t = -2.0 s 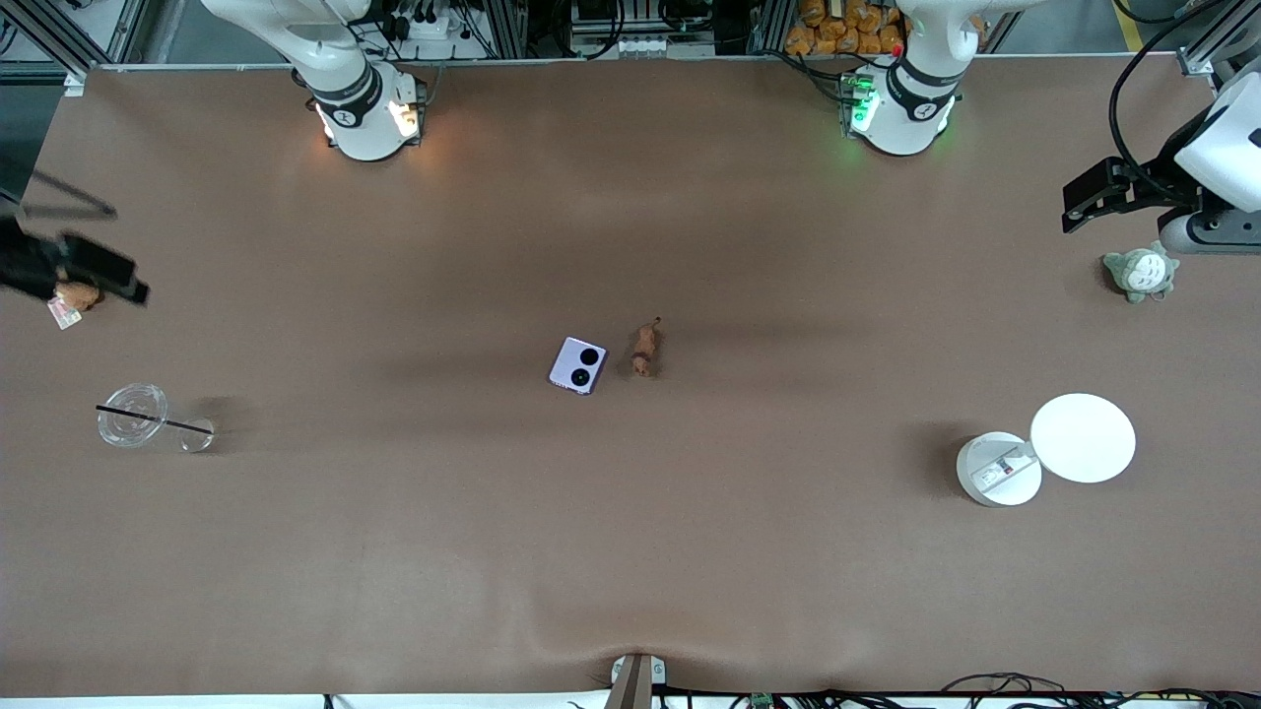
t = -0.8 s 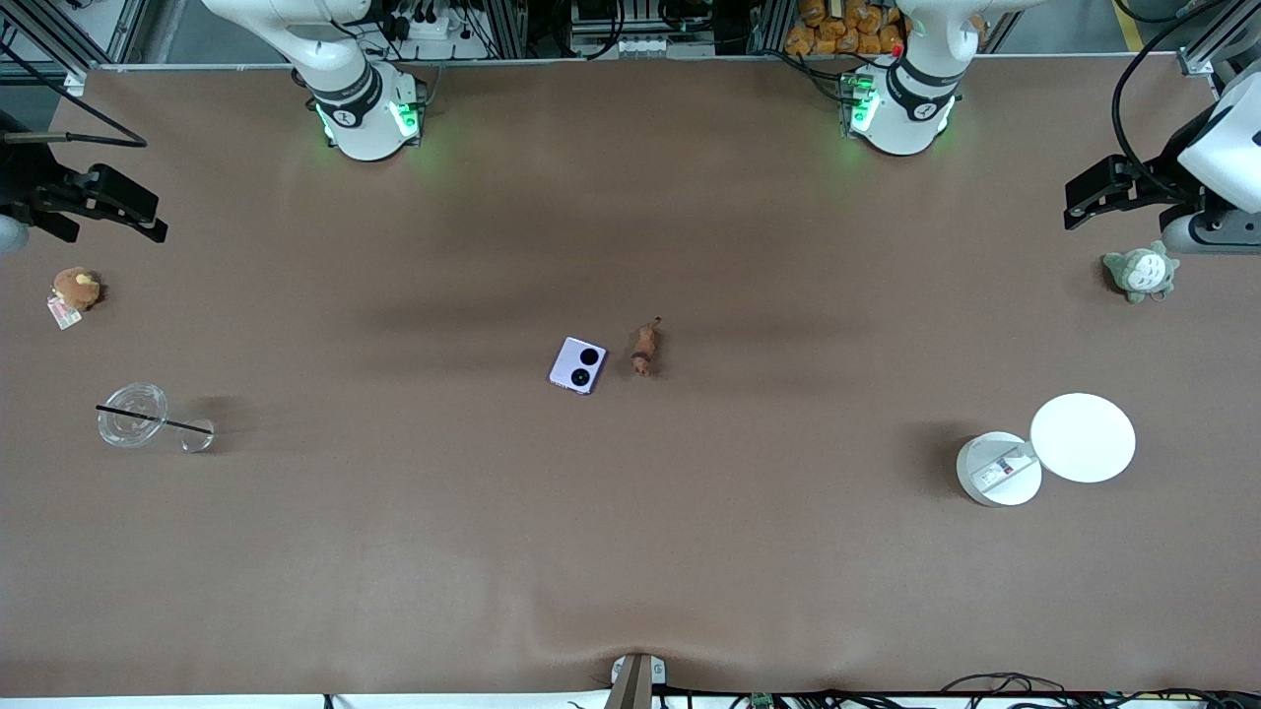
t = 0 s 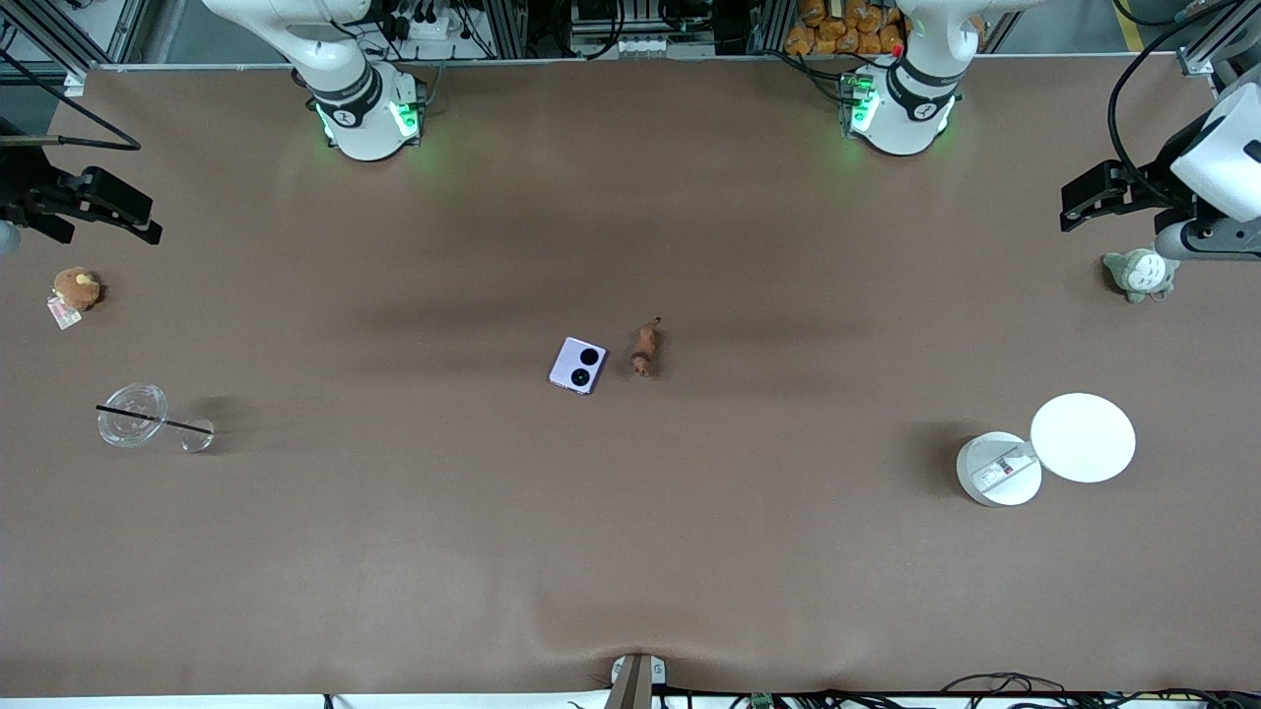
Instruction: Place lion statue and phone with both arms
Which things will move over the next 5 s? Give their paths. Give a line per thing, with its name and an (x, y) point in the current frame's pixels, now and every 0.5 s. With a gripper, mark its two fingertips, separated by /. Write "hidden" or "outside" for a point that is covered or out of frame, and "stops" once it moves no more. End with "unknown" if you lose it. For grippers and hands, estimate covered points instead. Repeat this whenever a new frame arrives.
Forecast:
brown lion statue: (644, 349) (644, 349) (644, 349) (644, 349) (644, 349) hidden hidden hidden hidden hidden (896, 412)
robot's left gripper: (1066, 227)/(1153, 228) (1063, 230)/(1149, 231) (1042, 249)/(1124, 252) (909, 291)/(983, 292) (728, 318)/(792, 317) (633, 340)/(688, 333) (617, 367)/(669, 364) (619, 368)/(666, 365) (637, 366)/(657, 364) (677, 381)/(698, 379) (797, 432)/(821, 433)
robot's right gripper: (75, 236)/(156, 237) (76, 237)/(156, 238) (78, 240)/(158, 241) (79, 240)/(159, 241) (80, 241)/(160, 241) (75, 241)/(155, 243) (92, 254)/(169, 255) (147, 289)/(219, 287) (173, 306)/(243, 303) (239, 322)/(300, 319) (361, 334)/(418, 342)

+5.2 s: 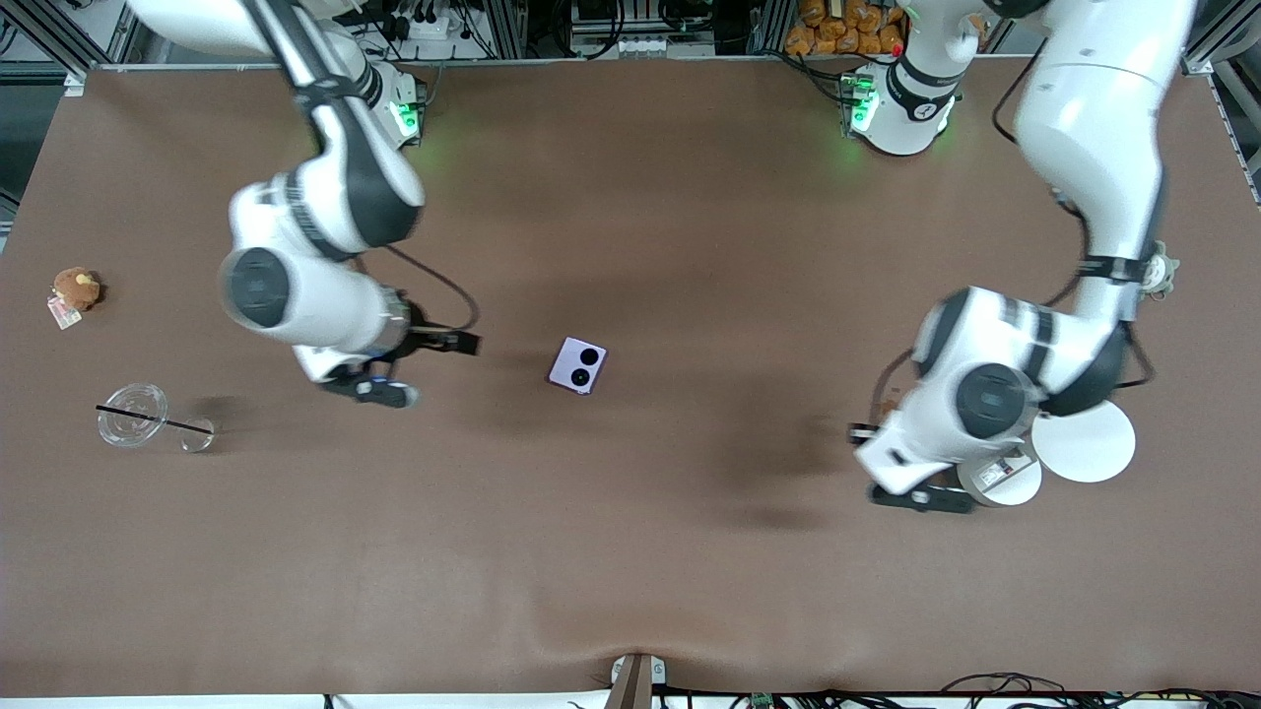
brown lion statue: (896, 412) (937, 423) (940, 427) hidden hidden hidden hidden hidden hidden (942, 459) (942, 459)
lavender flip phone: (577, 364) (577, 364) (577, 364) (577, 364) (577, 364) (575, 367) (523, 383) (432, 411) (333, 428) (279, 438) (265, 440)
robot's left gripper: (870, 448)/(894, 450) (918, 450)/(942, 453) (922, 454)/(945, 458) (915, 465)/(938, 470) (922, 470)/(945, 474) (926, 475)/(948, 479) (920, 474)/(962, 482) (907, 464)/(967, 476) (897, 445)/(961, 460) (959, 365)/(1039, 373) (1052, 273)/(1146, 270)
robot's right gripper: (420, 334)/(474, 346) (509, 342)/(558, 356) (538, 351)/(584, 366) (552, 348)/(596, 365) (556, 346)/(600, 363) (562, 353)/(599, 369) (533, 360)/(572, 379) (434, 392)/(478, 405) (311, 417)/(358, 424) (245, 429)/(290, 431) (250, 431)/(292, 431)

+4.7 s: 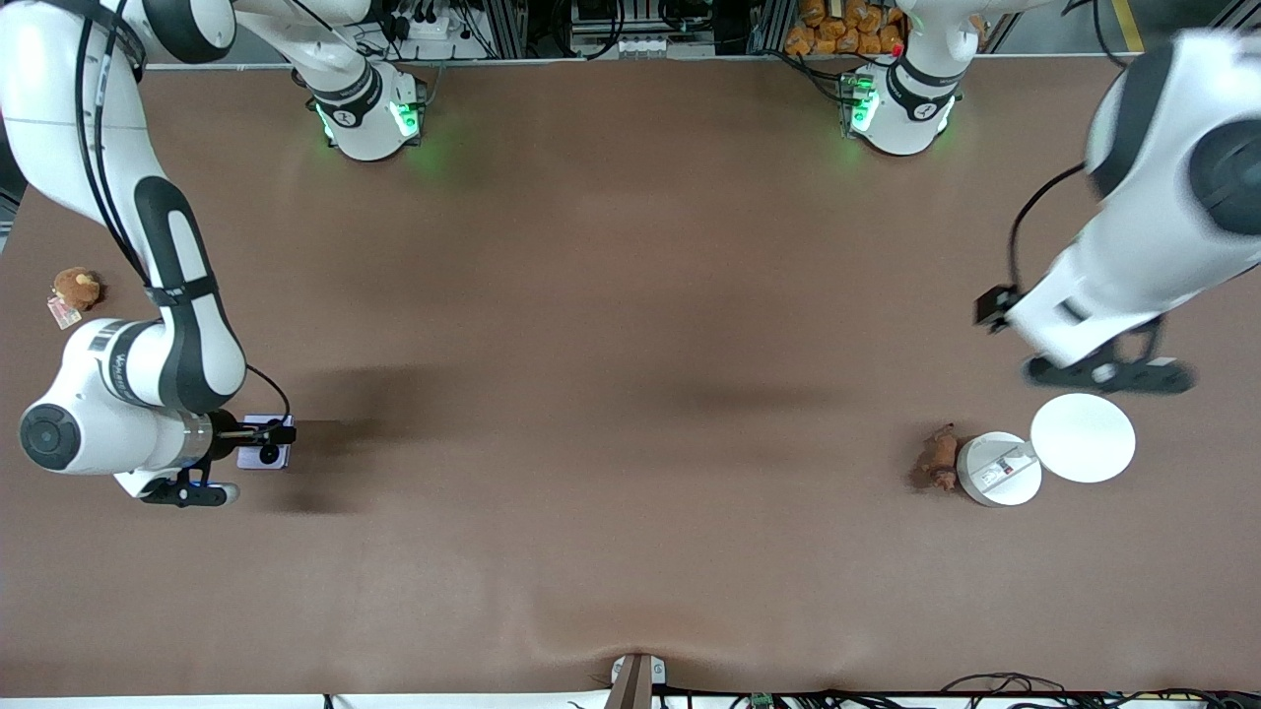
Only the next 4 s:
robot's left gripper: (996, 329)/(1083, 332) (1065, 252)/(1158, 248) (1070, 212)/(1158, 206) (1070, 200)/(1155, 194) (1063, 206)/(1147, 196) (1069, 206)/(1153, 197) (1068, 206)/(1152, 197) (1066, 206)/(1151, 197) (1057, 205)/(1142, 197)
robot's right gripper: (246, 431)/(290, 433) (247, 429)/(289, 430) (248, 422)/(290, 424) (246, 426)/(293, 428) (219, 432)/(272, 430) (202, 437)/(269, 424) (91, 338)/(170, 339) (61, 255)/(137, 266) (76, 241)/(153, 250)

